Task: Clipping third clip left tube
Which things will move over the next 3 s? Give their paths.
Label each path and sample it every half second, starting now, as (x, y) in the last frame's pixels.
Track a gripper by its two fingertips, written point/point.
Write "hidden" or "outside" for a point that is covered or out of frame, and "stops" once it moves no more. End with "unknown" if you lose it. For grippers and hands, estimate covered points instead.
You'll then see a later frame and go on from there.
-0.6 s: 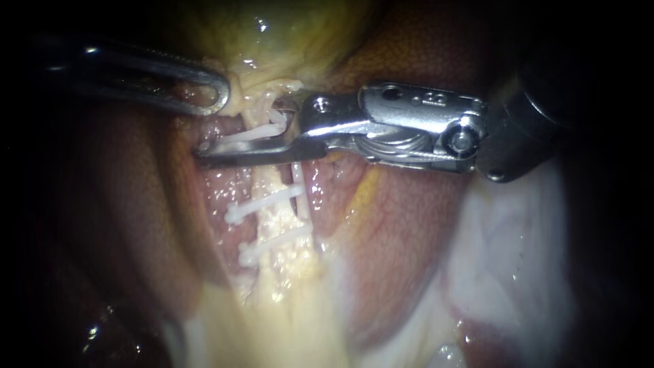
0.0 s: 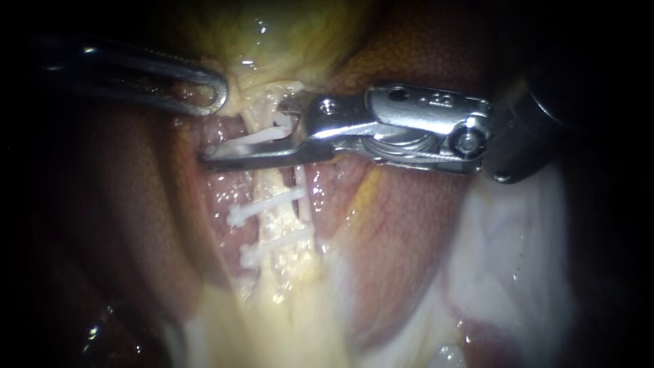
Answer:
white surgical clip: (251, 133) (254, 142) (254, 151) (250, 158) (239, 166) (239, 161) (238, 147)
right gripper: (201, 160)/(213, 125) (206, 173)/(213, 131) (213, 183)/(211, 140) (218, 193)/(205, 151) (204, 206)/(190, 159) (205, 199)/(189, 152) (201, 177)/(189, 141)

